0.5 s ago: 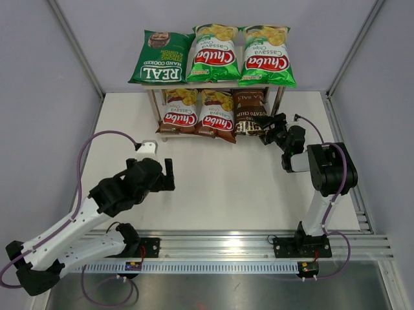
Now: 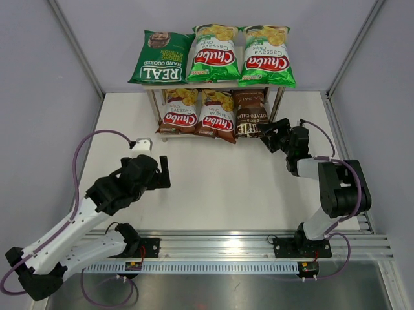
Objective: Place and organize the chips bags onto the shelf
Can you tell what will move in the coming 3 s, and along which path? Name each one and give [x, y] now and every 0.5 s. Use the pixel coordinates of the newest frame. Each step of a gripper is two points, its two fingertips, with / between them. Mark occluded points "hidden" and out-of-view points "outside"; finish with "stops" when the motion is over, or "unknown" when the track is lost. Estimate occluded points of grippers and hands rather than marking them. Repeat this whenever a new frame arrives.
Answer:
robot's left gripper: [142, 175]/[167, 174] [125, 169]/[151, 166] [114, 167]/[140, 161] [116, 169]/[141, 165] [109, 167]/[135, 166] stops
robot's right gripper: [258, 125]/[262, 137] [258, 134]/[260, 140] [260, 130]/[268, 143] [280, 139]/[300, 144] [306, 160]/[333, 163] [307, 165]/[335, 168] [306, 165]/[334, 168]

